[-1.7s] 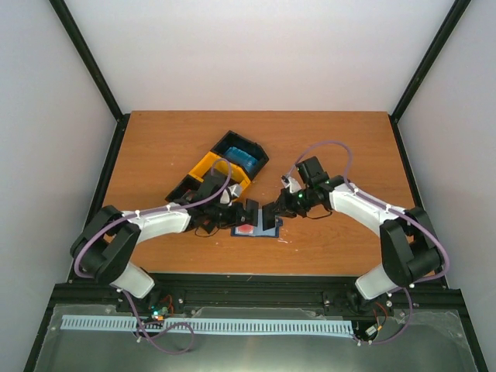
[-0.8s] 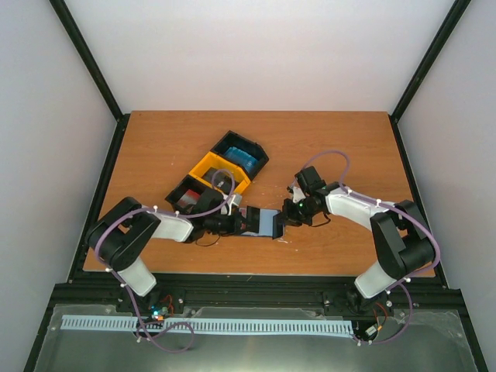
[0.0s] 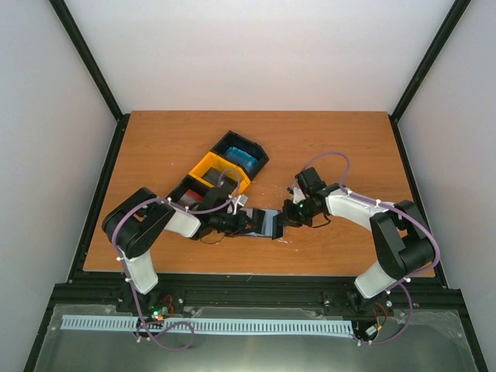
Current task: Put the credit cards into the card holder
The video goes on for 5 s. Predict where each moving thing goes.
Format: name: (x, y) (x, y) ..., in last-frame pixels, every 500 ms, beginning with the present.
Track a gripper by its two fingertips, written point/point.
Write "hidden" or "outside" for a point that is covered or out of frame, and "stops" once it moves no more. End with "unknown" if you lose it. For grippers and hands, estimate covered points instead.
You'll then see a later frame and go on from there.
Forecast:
robot's left gripper: (259, 229)/(259, 229) (261, 230)/(265, 228) (255, 230)/(265, 227) (250, 227)/(262, 225) (248, 227)/(260, 225) (257, 229)/(269, 230) (250, 229)/(265, 230) (245, 225)/(264, 227) (244, 222)/(263, 224) (252, 224)/(266, 225) (254, 225)/(269, 226)

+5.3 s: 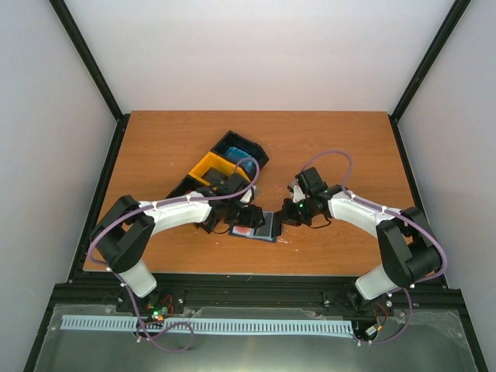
black credit card: (277, 224) (266, 220) (262, 220) (262, 219) (264, 220) (260, 220) (257, 220) (254, 221) (248, 222) stops
robot's left gripper: (248, 221)/(264, 222) (235, 212)/(252, 213) (228, 210)/(247, 211) (228, 220)/(245, 220) (229, 224)/(241, 224) (230, 225)/(241, 225) stops
robot's right gripper: (278, 220)/(278, 220) (266, 216)/(267, 216) (258, 217)/(259, 217) (267, 212)/(267, 213) (266, 216)/(266, 216) (261, 216)/(262, 216) (259, 217)/(259, 217) (254, 219)/(254, 219) (250, 220)/(250, 220) (248, 218)/(249, 218) (247, 217)/(248, 218)

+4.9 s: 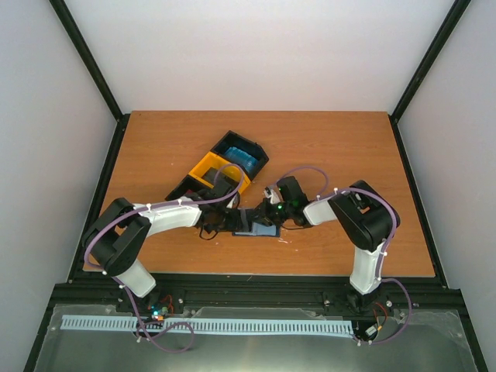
red and white credit card: (197, 205) (197, 205) (197, 205) (197, 205) (197, 207) (199, 209) (200, 209) (202, 209) (202, 209) (205, 212) (209, 214)
robot's left gripper: (232, 227)/(242, 227) (232, 227)/(240, 227) (232, 227)/(241, 227) (232, 227)/(241, 227) (230, 228)/(243, 228) (220, 197)/(239, 196) (202, 197)/(212, 195) (203, 206)/(211, 206) (204, 203)/(214, 204) (210, 207)/(219, 207) (214, 211)/(221, 211)
robot's right gripper: (247, 217)/(248, 218) (246, 216)/(250, 219) (248, 215)/(256, 220) (248, 217)/(253, 220) (253, 209)/(261, 212) (266, 197)/(276, 199) (265, 195)/(275, 197) (266, 197)/(275, 198) (266, 197)/(275, 198) (250, 201)/(259, 201) (240, 211)/(248, 209)

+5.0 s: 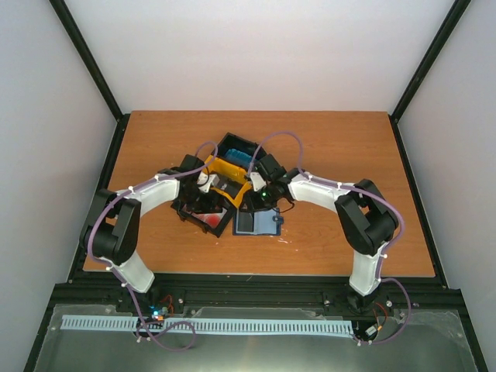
red and white credit card: (208, 214) (210, 213) (210, 212) (212, 213) (212, 213) (212, 213) (211, 212) (212, 212) (212, 211) (214, 206) (217, 200)
robot's left gripper: (215, 211)/(221, 211) (205, 209)/(215, 209) (209, 211)/(214, 211) (214, 210)/(218, 210) (221, 213)/(224, 213) (218, 215)/(221, 215) (215, 211)/(218, 211) (216, 214)/(219, 213) (217, 214)/(221, 214) (214, 208)/(215, 208) (216, 197)/(217, 197)
robot's right gripper: (240, 210)/(248, 209) (236, 216)/(244, 214) (234, 221)/(241, 218) (233, 222)/(240, 219) (231, 221)/(238, 218) (231, 221)/(238, 218) (231, 221)/(238, 218) (231, 221)/(238, 218) (231, 221)/(238, 218) (233, 219)/(240, 216) (233, 193)/(245, 192)

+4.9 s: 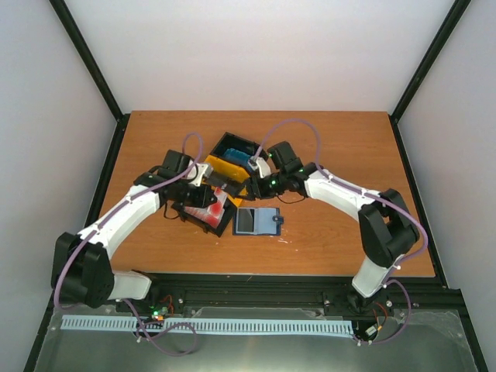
red and white credit card: (216, 202) (221, 187) (225, 173) (229, 165) (233, 157) (238, 152) (237, 155) (236, 157) stops
robot's left gripper: (215, 200)/(216, 200) (224, 173)/(225, 173) (221, 168)/(221, 168) (223, 164)/(223, 164) (224, 161)/(225, 161) (223, 160)/(224, 159) (224, 165)/(224, 165) (216, 158)/(219, 157) (220, 161)/(220, 161) stops
robot's right gripper: (235, 196)/(247, 195) (230, 178)/(234, 179) (237, 163)/(238, 164) (235, 159)/(239, 162) (235, 155)/(235, 155) (244, 144)/(244, 144) (245, 146)/(245, 147) (241, 150)/(241, 151) stops

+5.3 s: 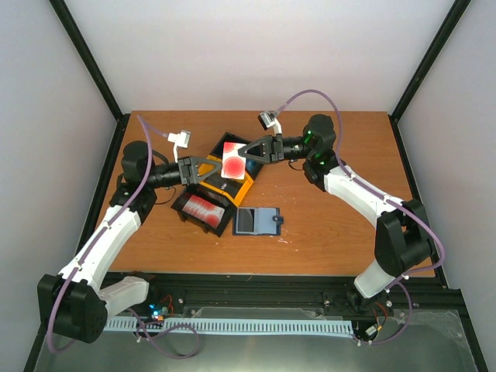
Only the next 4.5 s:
red and white credit card: (233, 160) (234, 161) (232, 159) (230, 158) (229, 157) (226, 165) (226, 172) (222, 186) (215, 206) (215, 214)
red and white credit card: hidden hidden hidden hidden hidden hidden (214, 170) (205, 171) (190, 174) (188, 176)
robot's left gripper: (220, 165)/(221, 165) (223, 171)/(224, 170) (219, 167)/(221, 167) (222, 175)/(222, 175) (223, 169)/(223, 167) (222, 170)/(222, 170) (213, 176)/(213, 176) (198, 174)/(198, 174) (186, 179)/(187, 179) (185, 183)/(185, 183)
robot's right gripper: (239, 153)/(239, 153) (238, 153)/(238, 153) (237, 150)/(237, 150) (236, 151)/(236, 151) (235, 149)/(235, 149) (232, 156)/(232, 157) (230, 165)/(230, 166) (231, 173)/(231, 173) (217, 201)/(217, 201) (214, 206)/(215, 206)

